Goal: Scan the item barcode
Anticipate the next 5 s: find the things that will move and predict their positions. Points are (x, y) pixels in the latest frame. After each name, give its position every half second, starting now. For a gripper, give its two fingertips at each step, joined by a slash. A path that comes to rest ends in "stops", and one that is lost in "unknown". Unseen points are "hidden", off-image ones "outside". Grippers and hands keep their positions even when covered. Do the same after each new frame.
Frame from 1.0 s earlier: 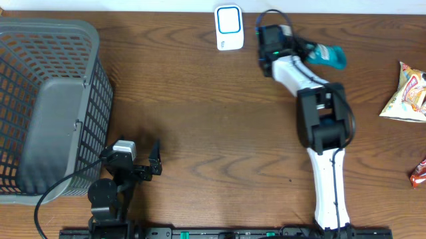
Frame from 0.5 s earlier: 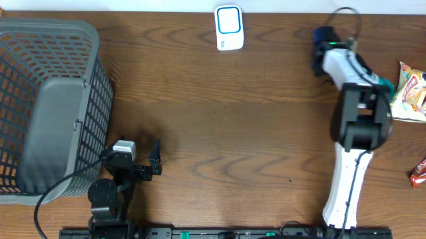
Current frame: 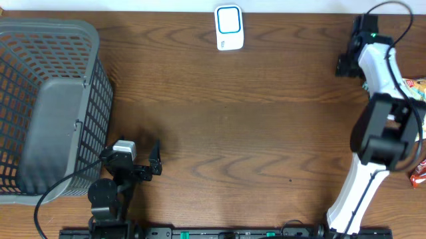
robot's right gripper: (350, 71)/(383, 75) (362, 36)/(403, 53) (389, 104)/outside (390, 173)/outside (380, 218)/outside outside outside (338, 227)/(394, 225) outside/(385, 234) (333, 238)/(393, 230) (326, 177)/(381, 166)

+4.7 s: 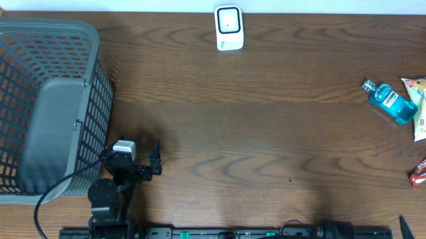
robot's left gripper: (125, 136)/(158, 141) (125, 136)/(158, 141) (125, 136)/(158, 141) (125, 136)/(158, 141) (125, 136)/(158, 141) (125, 136)/(158, 141) (124, 136)/(158, 141) (122, 135)/(155, 139) (106, 138)/(140, 134) (105, 138)/(140, 134) (108, 137)/(143, 135)
robot's right gripper: (337, 219)/(399, 212) (317, 155)/(367, 143) (309, 136)/(352, 126) (303, 135)/(341, 126) (302, 137)/(338, 133) stops

